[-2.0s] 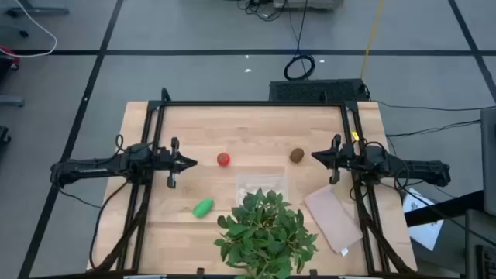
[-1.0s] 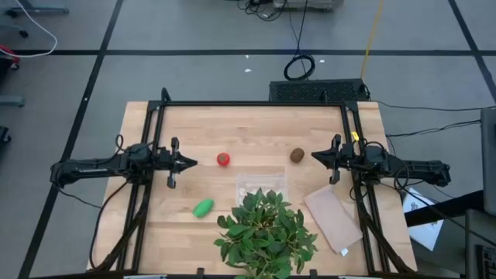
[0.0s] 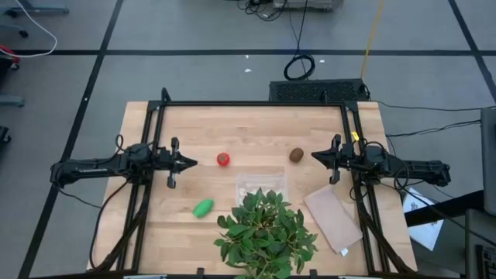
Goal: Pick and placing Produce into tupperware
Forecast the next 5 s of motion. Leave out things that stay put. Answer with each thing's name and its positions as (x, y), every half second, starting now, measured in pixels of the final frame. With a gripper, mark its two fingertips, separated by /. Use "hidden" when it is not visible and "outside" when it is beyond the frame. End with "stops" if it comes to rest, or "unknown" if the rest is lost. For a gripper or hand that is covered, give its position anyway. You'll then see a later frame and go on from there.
robot's left gripper: (197, 163)/(197, 164) (197, 163)/(197, 164) (197, 162)/(197, 164) (196, 160)/(196, 161) (196, 164)/(195, 165) (195, 163)/(194, 165) (193, 156)/(191, 169) (195, 175)/(187, 191) (198, 166)/(196, 182) (200, 177)/(202, 191) (198, 187)/(202, 200)

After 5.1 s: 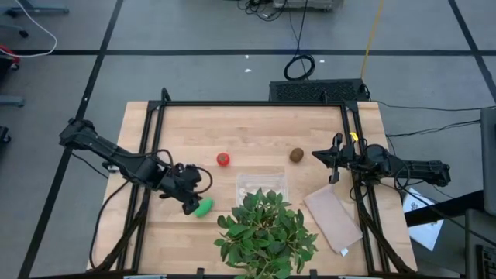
green toy vegetable: (203, 208) (203, 208) (203, 208) (203, 208) (203, 208) (203, 208) (204, 209) (204, 209) (208, 204) (212, 191) (206, 177)
robot's left gripper: (197, 187)/(202, 199) (193, 189)/(201, 201) (198, 197)/(206, 210) (199, 197)/(207, 210) (200, 200)/(208, 213) (202, 202)/(210, 215) (202, 203)/(209, 217) (203, 203)/(208, 218) (205, 203)/(207, 212) (212, 188)/(213, 199) (210, 172)/(210, 184)

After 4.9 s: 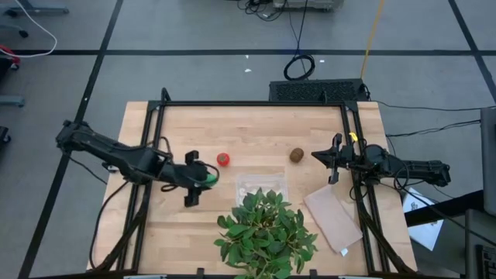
green toy vegetable: (208, 181) (196, 165) (178, 151) (182, 163) (182, 156) (189, 157) (193, 162) (192, 158) (197, 153) (203, 148) (217, 146)
robot's left gripper: (211, 175)/(211, 188) (203, 158)/(202, 172) (185, 143)/(185, 157) (192, 156)/(190, 171) (192, 146)/(191, 161) (197, 152)/(197, 165) (200, 157)/(200, 170) (199, 153)/(199, 165) (195, 140)/(196, 153) (206, 141)/(207, 155) (223, 140)/(223, 153)

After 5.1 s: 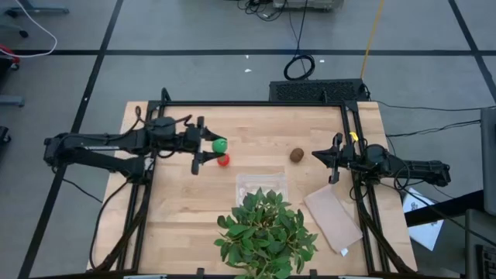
green toy vegetable: (220, 146) (237, 150) (247, 159) (250, 170) (256, 180) (255, 188) hidden hidden hidden hidden hidden
robot's left gripper: (227, 140)/(226, 153) (243, 145)/(241, 157) (253, 156)/(250, 167) (256, 167)/(253, 178) (264, 177)/(261, 188) (257, 184)/(252, 194) (259, 185)/(254, 195) (258, 189)/(251, 198) (257, 188)/(249, 196) stops

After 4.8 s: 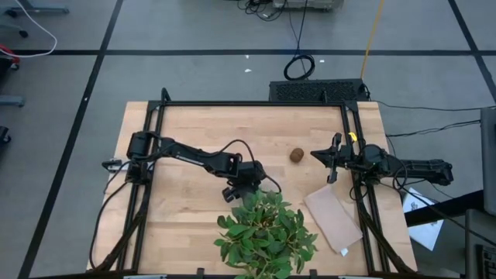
robot's left gripper: (258, 189)/(249, 195) (258, 188)/(249, 193) (257, 185)/(248, 192) (259, 185)/(250, 192) (254, 185)/(246, 193) (256, 183)/(251, 194) (255, 180)/(252, 191) stops

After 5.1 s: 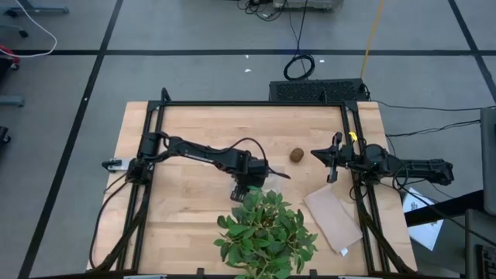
robot's left gripper: (251, 180)/(248, 190) (251, 182)/(247, 192) (251, 182)/(247, 192) (251, 181)/(246, 194) (250, 178)/(245, 192) (250, 175)/(245, 189) (255, 166)/(249, 181) (252, 173)/(251, 175) (245, 169)/(245, 170) (239, 148)/(239, 148) (230, 134)/(230, 134)

